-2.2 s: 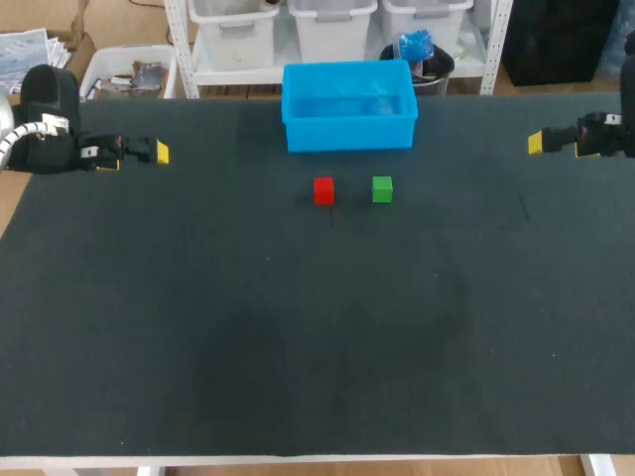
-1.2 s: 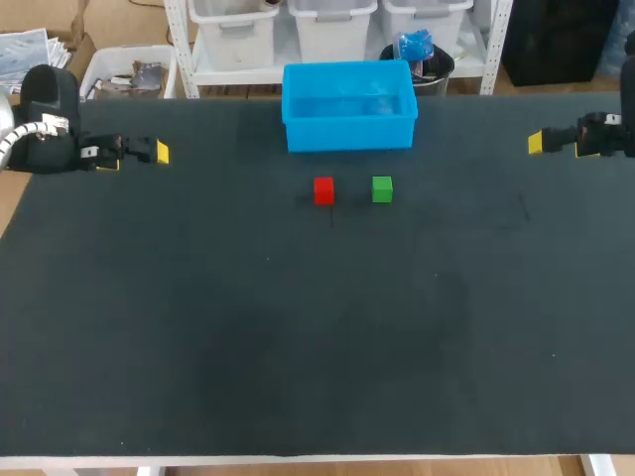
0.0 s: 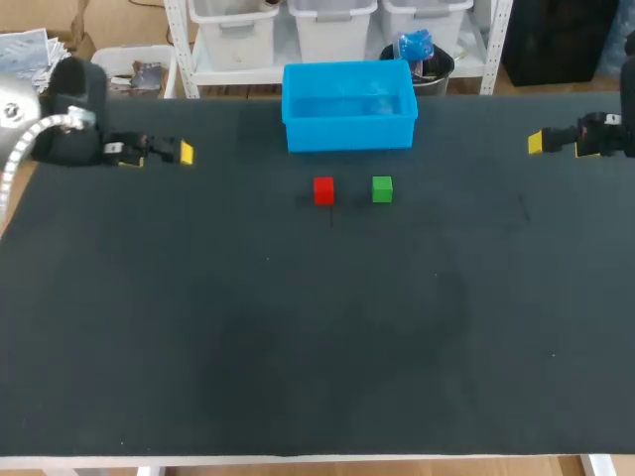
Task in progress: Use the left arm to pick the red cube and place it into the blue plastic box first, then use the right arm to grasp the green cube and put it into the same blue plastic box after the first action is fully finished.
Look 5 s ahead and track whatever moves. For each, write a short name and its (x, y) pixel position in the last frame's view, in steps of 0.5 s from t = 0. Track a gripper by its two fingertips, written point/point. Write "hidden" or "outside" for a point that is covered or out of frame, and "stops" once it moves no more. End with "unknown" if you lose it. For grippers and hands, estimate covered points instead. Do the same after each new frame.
robot's left gripper: (138, 161)/(185, 158) (180, 161)/(232, 155) (192, 156)/(250, 153) (194, 154)/(253, 152) (224, 156)/(284, 151) (264, 162)/(323, 158) (283, 168)/(340, 165) (290, 178)/(345, 174) (291, 188)/(345, 184) (289, 194)/(342, 190) (307, 195)/(331, 194)

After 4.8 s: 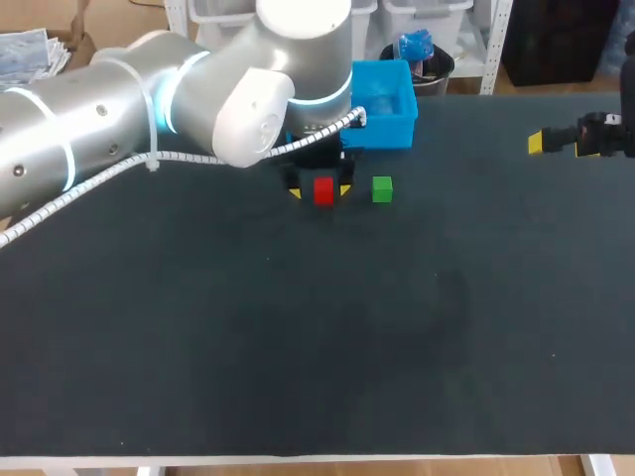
red cube: (323, 191) (323, 190) (322, 177) (315, 147) (307, 140) (296, 132) (295, 108) (304, 91) (313, 83) (319, 86) (320, 104)
robot's left gripper: (297, 194)/(336, 192) (311, 195)/(329, 194) (312, 183)/(330, 182) (303, 148)/(322, 147) (297, 142)/(316, 142) (284, 133)/(302, 134) (283, 109)/(301, 111) (292, 80)/(308, 82) (302, 78)/(317, 80) (310, 88)/(325, 90) (307, 90)/(332, 93)

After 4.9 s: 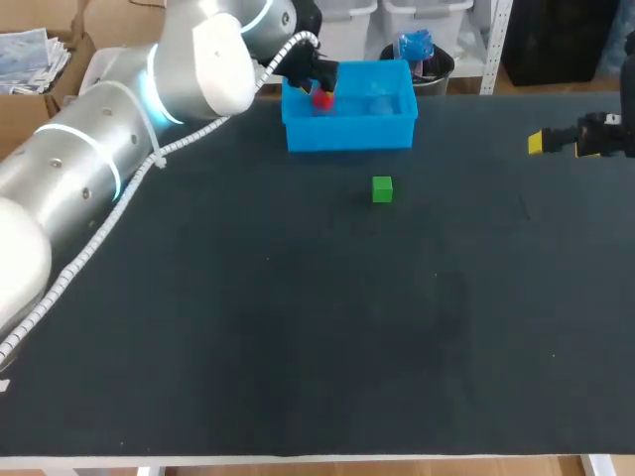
red cube: (322, 100) (312, 119) stops
robot's left gripper: (310, 90)/(328, 92) (301, 82)/(345, 89) (297, 69)/(341, 76) (277, 81)/(323, 90) (244, 121)/(290, 131) (219, 162)/(266, 174) (204, 176)/(249, 190) stops
robot's right gripper: (531, 147)/(576, 150) (531, 147)/(576, 150) (531, 147)/(576, 150) (531, 147)/(576, 150) (531, 147)/(576, 150) (531, 147)/(576, 150) (531, 147)/(576, 150) (531, 147)/(576, 150) (475, 146)/(523, 151) (407, 151)/(464, 158) (396, 153)/(458, 155)

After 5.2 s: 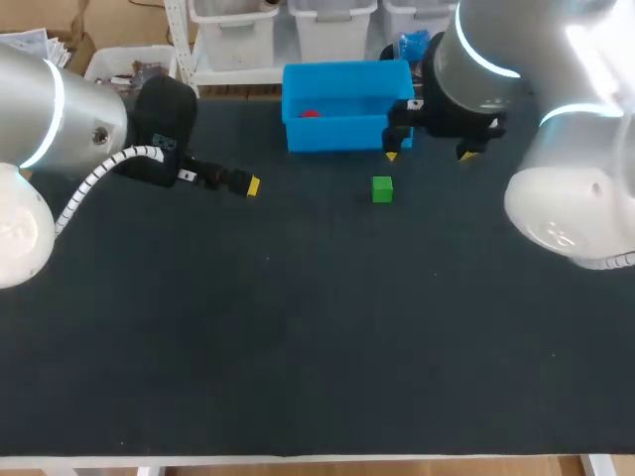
green cube: (382, 189) (382, 189) (382, 189) (382, 189) (383, 189) (384, 189) (385, 189) (388, 183) (394, 151) (401, 109) (400, 91)
robot's right gripper: (396, 154)/(458, 154) (377, 155)/(438, 154) (362, 157)/(419, 156) (361, 169)/(416, 166) (360, 182)/(413, 178) (362, 186)/(414, 182) (365, 192)/(406, 189) (377, 191)/(394, 190) (383, 150)/(402, 149) (392, 103)/(412, 103) (387, 92)/(406, 93)

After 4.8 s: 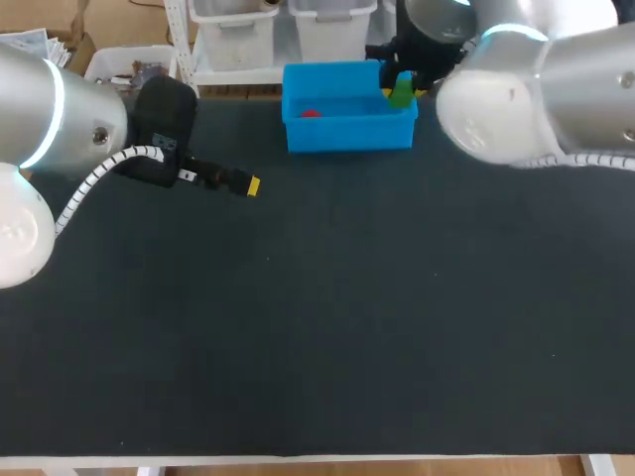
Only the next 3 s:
green cube: (402, 93) (397, 87) (393, 81) (378, 76) (375, 79) (376, 95) hidden
robot's right gripper: (390, 93)/(410, 94) (387, 88)/(406, 90) (382, 80)/(400, 81) (366, 74)/(384, 75) (366, 79)/(383, 81) (367, 95)/(383, 97) (352, 81)/(392, 86)

